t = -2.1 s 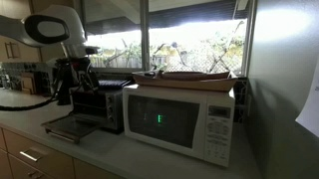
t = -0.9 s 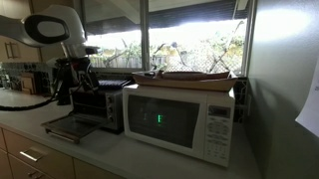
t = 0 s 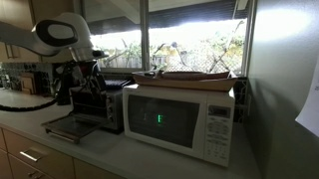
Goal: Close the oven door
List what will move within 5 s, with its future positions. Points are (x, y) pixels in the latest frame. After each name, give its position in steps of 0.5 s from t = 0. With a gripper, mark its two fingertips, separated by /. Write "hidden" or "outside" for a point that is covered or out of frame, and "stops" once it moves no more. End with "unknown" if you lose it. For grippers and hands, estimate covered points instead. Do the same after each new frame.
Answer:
toaster oven glass door: (71, 126) (71, 126) (71, 126) (71, 126) (71, 126) (71, 126) (71, 126) (72, 124) (74, 117) (77, 111) (77, 111)
gripper: (105, 100)/(97, 99) (103, 101)/(95, 100) (93, 121)/(84, 112) (85, 129)/(75, 118) (81, 131)/(74, 117) (81, 137)/(74, 121) (82, 140)/(76, 124) (79, 135)/(76, 118) (88, 119)/(89, 103) (95, 104)/(96, 88) (98, 102)/(96, 86)

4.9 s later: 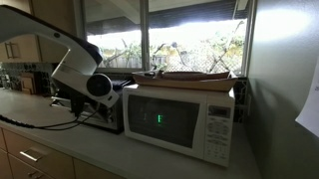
toaster oven glass door: (77, 111) (77, 111) (77, 111) (77, 111) (81, 109) (85, 106) stops
gripper: (97, 101)/(96, 85) (91, 112)/(91, 96) (86, 120)/(90, 105) (84, 118)/(86, 111) (86, 106)/(86, 106) (91, 98)/(91, 98) (94, 96)/(95, 95) (93, 94)/(93, 92) (91, 91)/(89, 81) (76, 83)/(67, 69) (65, 78)/(50, 67)

